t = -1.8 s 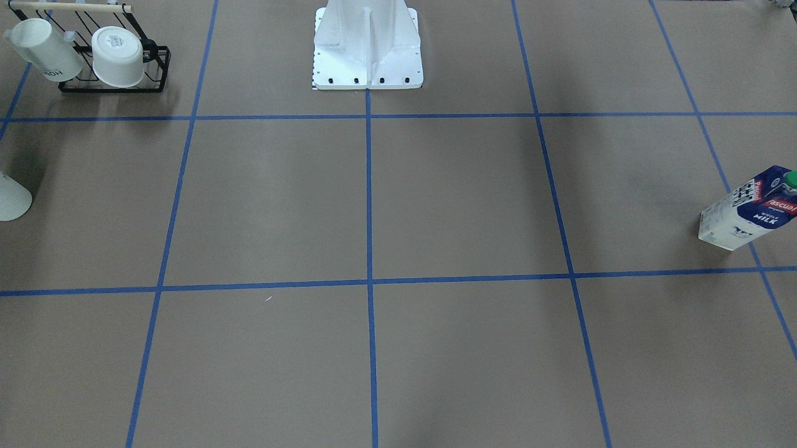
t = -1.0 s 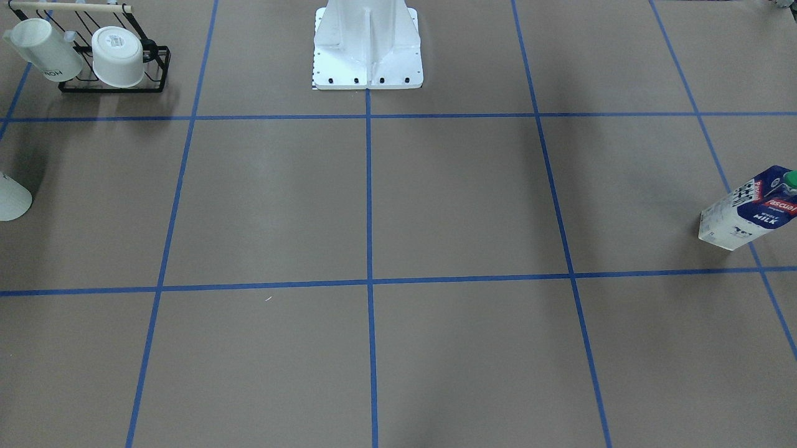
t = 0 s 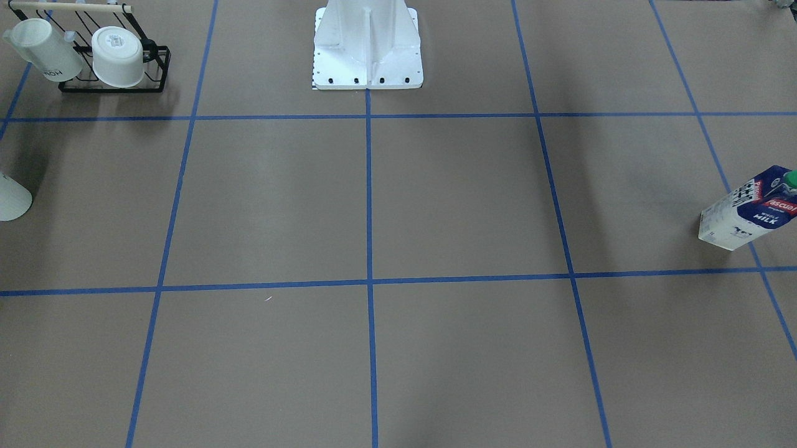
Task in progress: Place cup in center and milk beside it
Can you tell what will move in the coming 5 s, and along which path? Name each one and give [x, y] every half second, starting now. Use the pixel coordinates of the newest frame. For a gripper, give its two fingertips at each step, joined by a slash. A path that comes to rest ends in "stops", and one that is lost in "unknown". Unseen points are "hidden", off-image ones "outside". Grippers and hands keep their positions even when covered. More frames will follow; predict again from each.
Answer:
white cup with handle: [1, 194] [1, 194] [1, 194] [1, 194] [1, 194] [5, 191] [17, 198] [56, 214] [188, 229] [290, 241] [313, 247]
robot's right gripper: outside outside outside outside outside outside outside [13, 215]/[11, 216] [172, 233]/[169, 233] [277, 238]/[275, 239] [315, 249]/[313, 249]

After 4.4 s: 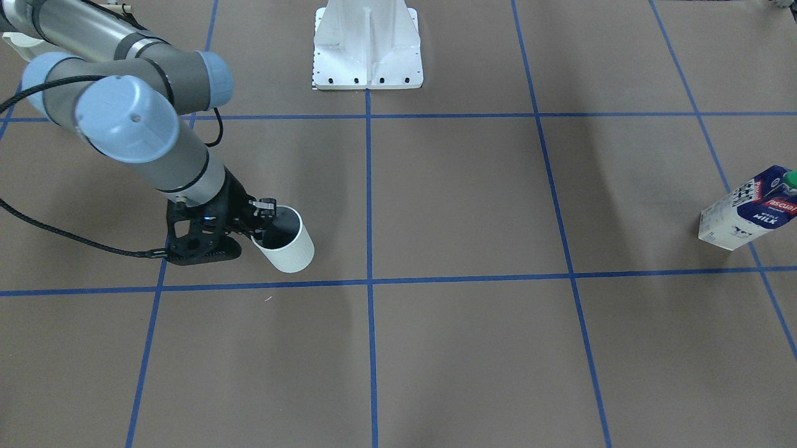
white cup with handle: [284, 239] [306, 245] [329, 251] [351, 258] stops
robot's left gripper: outside outside outside outside outside outside outside outside outside/[786, 183] outside/[771, 186] outside/[775, 189]
robot's right gripper: [258, 235]/[256, 235] [307, 248]/[305, 248] [327, 249]/[324, 249] [335, 252]/[324, 252] [346, 251]/[303, 250] [305, 242]/[252, 238] [268, 235]/[215, 230] [256, 230]/[204, 225] [253, 229]/[201, 224] stops

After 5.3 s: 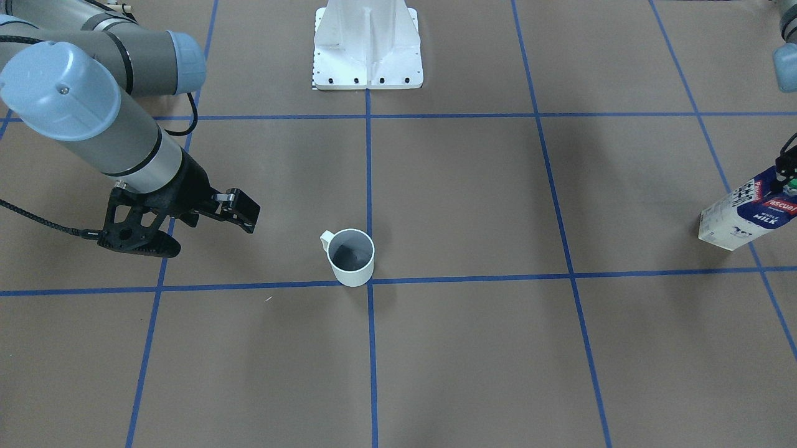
blue and white milk carton: [750, 209] [750, 209] [749, 209] [747, 206] [725, 205] [614, 219] [512, 228] [430, 232] [405, 237] [399, 239] [396, 240]
robot's left gripper: outside/[775, 189] outside/[766, 188] outside/[762, 188] [796, 200]/[768, 191] [791, 189]/[760, 180] [689, 196]/[661, 194] [527, 213]/[501, 216] [447, 208]/[422, 211] [419, 217]/[394, 220] [422, 213]/[384, 218] [464, 211]/[409, 212]
robot's right gripper: [251, 227]/[199, 222] [251, 227]/[199, 222] [251, 228]/[199, 222] [251, 228]/[199, 222] [244, 222]/[193, 217] [225, 219]/[173, 215] [178, 224]/[124, 225] [128, 226]/[72, 231] [125, 226]/[68, 232] [124, 226]/[67, 232] [112, 228]/[54, 233]

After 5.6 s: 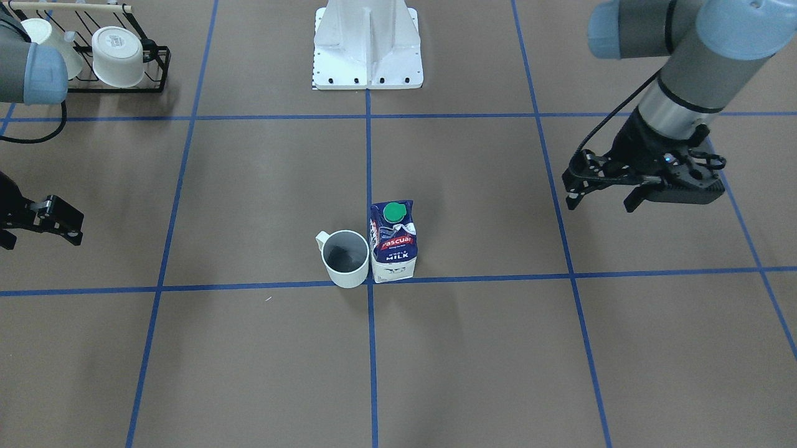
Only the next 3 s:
robot's left gripper: [629, 210]/[575, 207] [762, 188]/[707, 183] outside/[746, 187] outside outside stops
robot's right gripper: [76, 240]/[14, 244] outside outside outside outside outside outside

